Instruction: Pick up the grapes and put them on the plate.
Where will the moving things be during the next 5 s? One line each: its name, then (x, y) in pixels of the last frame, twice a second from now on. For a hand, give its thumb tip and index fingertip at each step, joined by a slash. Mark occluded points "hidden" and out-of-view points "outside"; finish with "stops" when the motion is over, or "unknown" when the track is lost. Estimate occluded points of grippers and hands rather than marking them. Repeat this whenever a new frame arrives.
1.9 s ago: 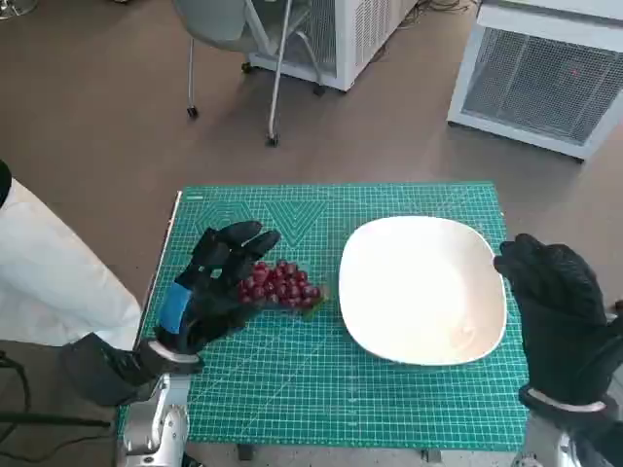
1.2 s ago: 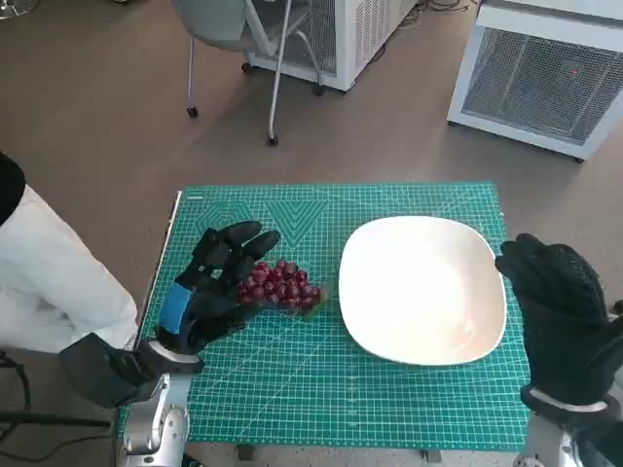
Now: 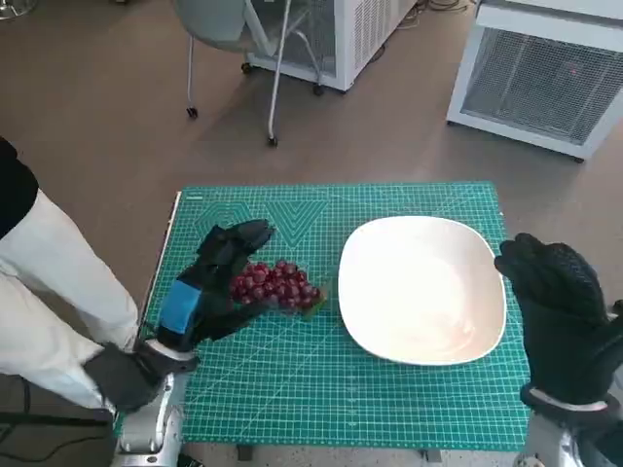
left robot hand: (270, 305)/(267, 225) (283, 317)/(282, 223) (289, 332)/(302, 246) (287, 326)/(302, 246) (285, 321)/(302, 246) (283, 315)/(302, 246) (285, 309)/(302, 243) (282, 305)/(308, 257) (278, 303)/(304, 268) (277, 301)/(301, 271) (276, 298)/(298, 271)

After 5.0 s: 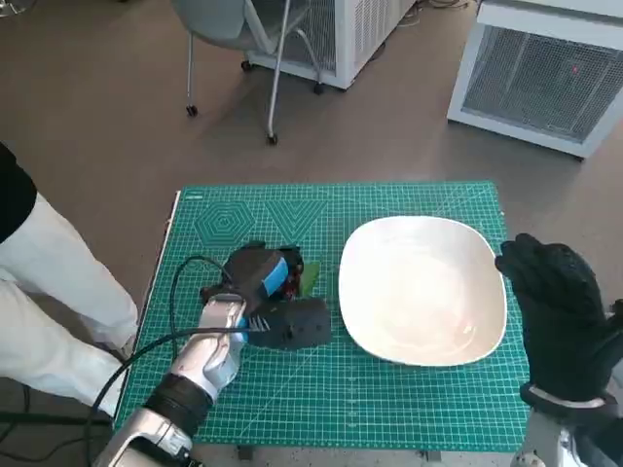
bunch of red grapes with green leaf: (262, 283) (264, 271) (269, 260) (273, 257) (278, 255) (317, 256) (379, 260) (428, 263) (428, 267) (435, 283) (443, 303)
left robot hand: (276, 298)/(298, 271) (278, 288)/(301, 254) (282, 279)/(306, 240) (287, 277)/(313, 237) (291, 274)/(320, 234) (330, 277)/(365, 233) (393, 282)/(434, 235) (442, 287)/(487, 236) (437, 286)/(481, 234) (435, 286)/(483, 228) (428, 284)/(482, 212)
right robot hand: (621, 325)/(523, 236) (620, 323)/(524, 233) (620, 324)/(525, 233) (620, 324)/(525, 233) (621, 324)/(526, 233) (621, 328)/(529, 235) (621, 334)/(532, 240) (621, 340)/(534, 245) stops

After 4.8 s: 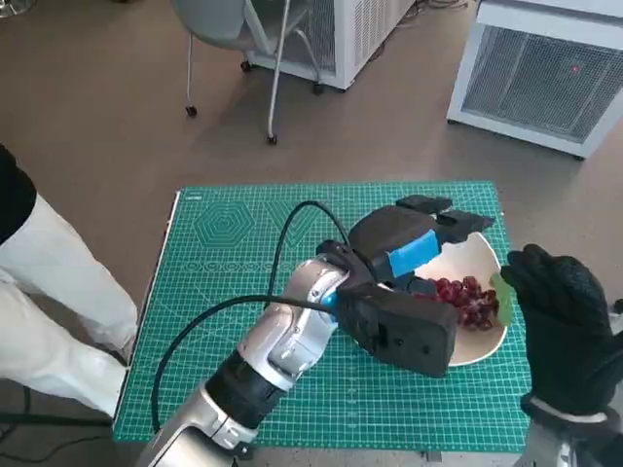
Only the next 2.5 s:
left robot hand: (435, 286)/(493, 221) (418, 281)/(467, 199) (381, 261)/(405, 165) (315, 244)/(304, 146) (276, 263)/(258, 172) (273, 279)/(254, 189)

